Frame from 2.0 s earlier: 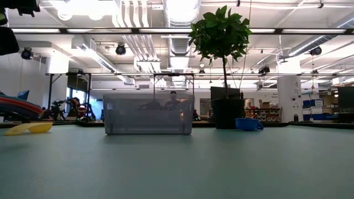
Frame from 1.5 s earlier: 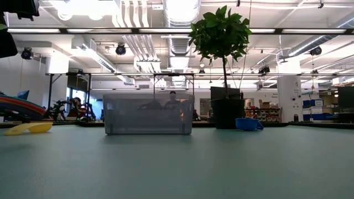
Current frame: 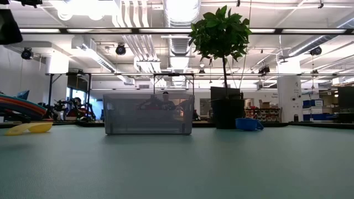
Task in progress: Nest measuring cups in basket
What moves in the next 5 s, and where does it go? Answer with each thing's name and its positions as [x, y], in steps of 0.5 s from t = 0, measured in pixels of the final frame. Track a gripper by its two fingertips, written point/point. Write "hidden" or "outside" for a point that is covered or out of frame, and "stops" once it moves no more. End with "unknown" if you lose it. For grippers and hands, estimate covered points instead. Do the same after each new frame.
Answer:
green measuring cup: hidden hidden hidden hidden [10, 96] [13, 97] [17, 98] [20, 99] stops
robot's left gripper: outside outside outside outside outside [1, 101]/[1, 101] [3, 100]/[3, 100] [3, 100]/[3, 100] [3, 93]/[3, 93] [62, 7]/[62, 7] outside
robot's right gripper: outside outside outside outside outside outside outside outside outside outside [174, 19]/[179, 21]

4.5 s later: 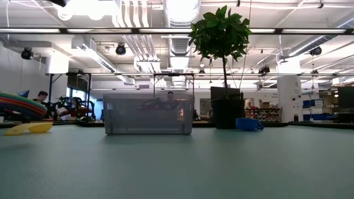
blue measuring cup: [248, 124] [248, 124] [248, 124] [248, 124] [248, 124] [248, 124] [246, 120] [224, 101] [174, 68] [124, 36] [75, 40]
robot's left gripper: [62, 7]/[62, 7] outside outside outside outside outside outside outside outside outside outside
robot's right gripper: outside [174, 19]/[179, 21] [240, 85]/[245, 85] [237, 105]/[242, 104] [236, 120]/[241, 117] [236, 123]/[239, 121] [236, 120]/[237, 119] [227, 85]/[228, 85] [181, 23]/[182, 25] [118, 13]/[120, 15] [67, 20]/[70, 20]

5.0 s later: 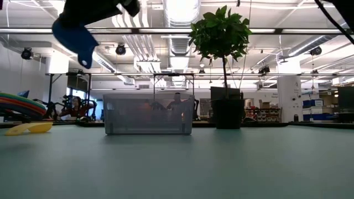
blue measuring cup: [75, 40] [33, 38] [7, 48] [7, 69] [11, 74] [12, 73] [18, 78] [35, 106] [48, 130] stops
robot's left gripper: outside outside outside outside outside outside outside outside [60, 0]/[60, 0] [56, 86]/[56, 86] [65, 103]/[66, 104]
robot's right gripper: [67, 20]/[70, 20] [18, 17]/[22, 18] outside outside outside outside outside outside [110, 27]/[110, 27] [149, 11]/[149, 11] [174, 0]/[174, 0]

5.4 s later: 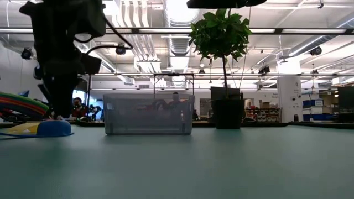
blue measuring cup: [48, 130] [49, 130] [55, 117] [64, 98] hidden hidden hidden hidden hidden hidden hidden
robot's left gripper: [61, 115]/[67, 118] [57, 126]/[62, 130] [59, 127]/[64, 130] [101, 45]/[105, 46] outside outside outside outside outside outside outside
robot's right gripper: outside [185, 1]/[185, 1] [185, 1]/[185, 1] [185, 2]/[185, 2] outside outside outside outside outside outside outside

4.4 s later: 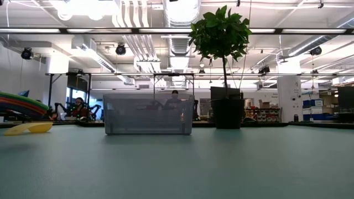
blue measuring cup: hidden hidden hidden [20, 66] [23, 92] [25, 96] stops
robot's left gripper: outside outside outside outside outside outside outside outside [79, 30]/[79, 30] [44, 93]/[44, 93] [42, 105]/[42, 105]
robot's right gripper: outside outside [59, 25]/[65, 30] [41, 79]/[47, 79] [35, 78]/[43, 78] [70, 69]/[72, 71] [157, 36]/[154, 39] outside outside outside outside

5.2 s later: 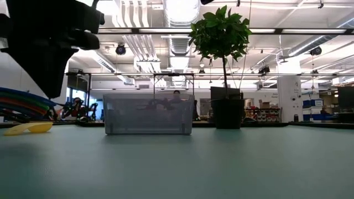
robot's left gripper: [54, 99]/[54, 99] [57, 87]/[57, 87] [58, 95]/[58, 95] [50, 95]/[50, 95] [59, 90]/[59, 90] [42, 104]/[42, 104] [45, 88]/[45, 88] [65, 63]/[65, 63] [52, 103]/[52, 103] [46, 114]/[48, 116] [48, 120]/[53, 124]

